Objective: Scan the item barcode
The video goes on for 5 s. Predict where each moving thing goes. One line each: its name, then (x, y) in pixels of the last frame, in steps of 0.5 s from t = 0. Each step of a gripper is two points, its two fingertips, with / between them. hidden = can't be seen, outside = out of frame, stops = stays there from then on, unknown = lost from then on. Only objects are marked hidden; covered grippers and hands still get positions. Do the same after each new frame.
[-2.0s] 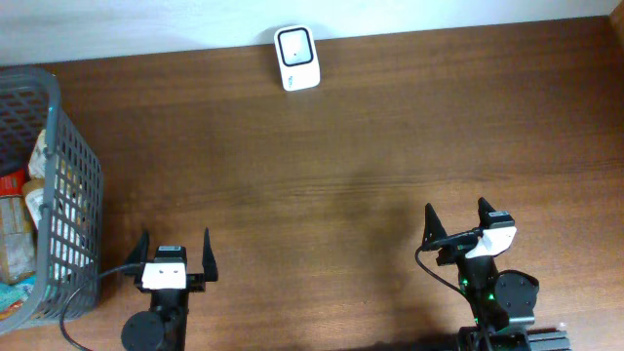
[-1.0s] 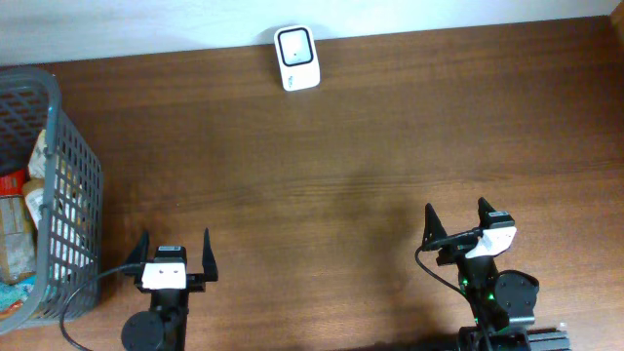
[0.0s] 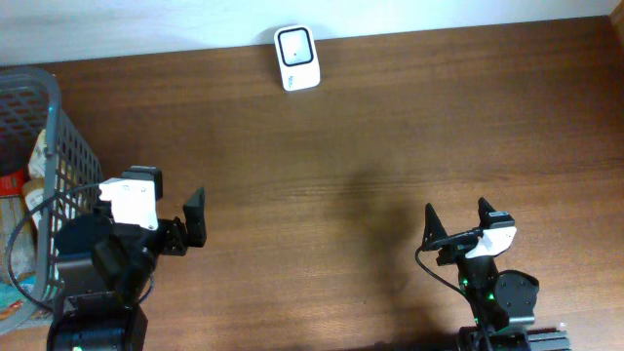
white tube with gold cap: (44, 218) (44, 218) (44, 218) (44, 218) hidden hidden (44, 218) (44, 218) (44, 218) (90, 180) (171, 142)
robot's left gripper: (152, 175)/(211, 183) (135, 75)/(197, 81) (142, 99)/(200, 101) (114, 65)/(178, 66) (119, 100)/(182, 99) (81, 74)/(151, 69) outside/(0, 80) (21, 196)/(59, 170) (45, 208)/(75, 186) (21, 161)/(21, 160) (190, 123)/(190, 123)

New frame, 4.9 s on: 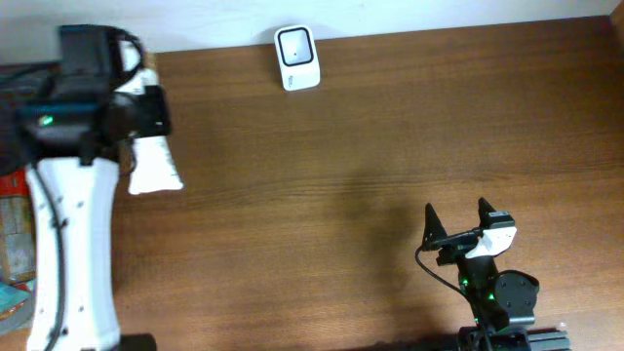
white tube with gold cap: (151, 129) (252, 194) (267, 210) stops
white and yellow snack pouch: hidden (57, 197) hidden hidden (57, 197) (138, 188) (233, 177) (239, 195) stops
orange spaghetti pack: (15, 242) (15, 242) (15, 242) hidden hidden hidden (15, 242) (15, 242) (15, 242) (9, 201) (133, 134)
robot's left gripper: (165, 102)/(166, 102) (268, 185)/(269, 185) (207, 123)/(256, 116) outside/(22, 138) (55, 203)/(82, 185) (12, 127)/(12, 127) (233, 169)/(233, 169) outside/(39, 93) outside/(42, 197) (17, 170)/(19, 169) (79, 67)/(83, 66)

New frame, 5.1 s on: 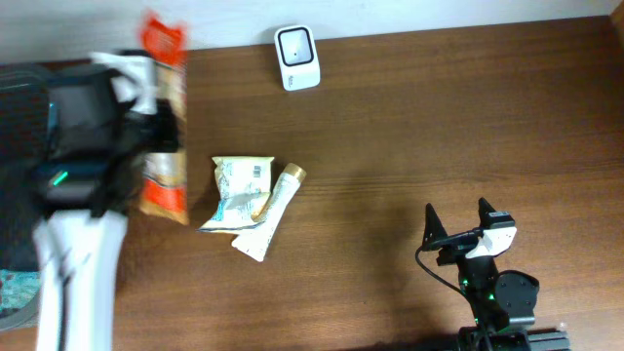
orange spaghetti pack: (164, 119) (311, 211) stops
crumpled teal packet: (18, 291) (18, 291) hidden (18, 283) (18, 283) hidden (236, 164) (252, 180) (263, 191) stops
small green and white tissue pack: hidden (78, 253) (78, 253) (78, 253) (78, 253) (78, 253) (78, 253) (78, 253) (78, 253) (80, 215) (83, 120)
robot's left gripper: (171, 94)/(174, 94) (298, 163)/(328, 171) outside (31, 260)/(55, 230) (3, 245)/(23, 222) (40, 260)/(42, 258) (152, 83)/(155, 83) (249, 155)/(295, 158) outside/(13, 172) (96, 229)/(101, 220) (35, 87)/(35, 87)

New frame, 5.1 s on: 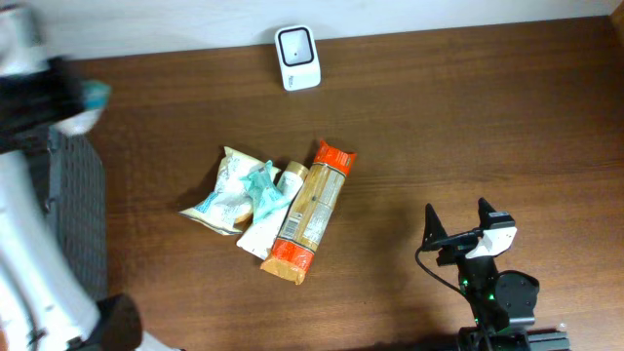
small green and white tissue pack: (84, 107) (269, 182) (355, 216) (355, 216) (355, 216) (355, 216) (355, 216) (355, 216) (355, 216) (353, 217) (363, 189)
robot's left gripper: (114, 69)/(114, 69) (364, 163)/(386, 172) outside/(60, 67) outside/(49, 83) stops
robot's right gripper: (439, 211)/(488, 208) (439, 211)/(488, 208) (439, 211)/(488, 208) (439, 211)/(488, 208) (440, 211)/(489, 207) (420, 197)/(466, 181) (399, 157)/(428, 156) (358, 214)/(380, 217) (360, 223)/(387, 227) (363, 223)/(378, 226) (384, 199)/(385, 199)

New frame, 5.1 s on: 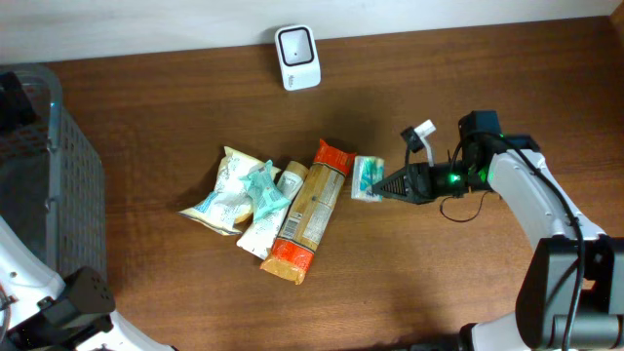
small green and white tissue pack: (368, 178) (404, 186) (386, 195) (372, 192) (358, 168) (365, 108) (304, 23) (300, 34) (353, 49) (467, 142) (491, 182)
robot's right gripper: (384, 189)/(384, 189) (422, 197)/(422, 197) (363, 214)/(381, 207) (389, 206)/(398, 206) (380, 169)/(380, 169) (383, 130)/(384, 130) (339, 30)/(339, 30) (329, 40)/(329, 40) (389, 76)/(390, 76) (485, 162)/(485, 162) (514, 168)/(538, 182)

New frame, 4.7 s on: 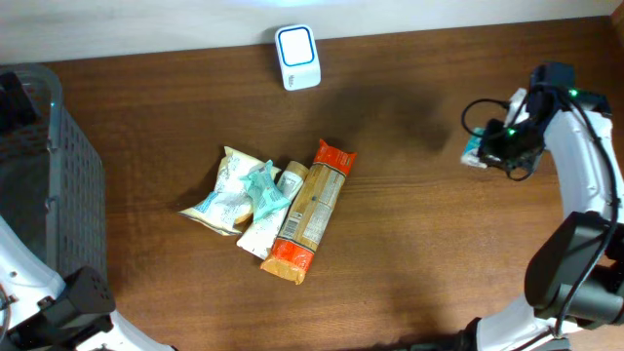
orange spaghetti pack: (309, 212) (309, 212) (309, 212) (309, 212) (309, 212) (320, 205) (333, 195) (339, 161) (336, 116) (307, 79) (293, 34)
small green and white tissue pack: (476, 148) (496, 193) (496, 193) (496, 193) (496, 193) hidden (496, 193) stops
robot's right gripper: (497, 165)/(497, 165) (507, 150)/(536, 165) (349, 167)/(381, 167) (316, 217)/(330, 216) (310, 219)/(331, 220) (315, 223)/(322, 225) (353, 181)/(377, 181) (331, 189)/(332, 189) (376, 117)/(376, 117) (319, 49)/(320, 49) (314, 38)/(314, 38)

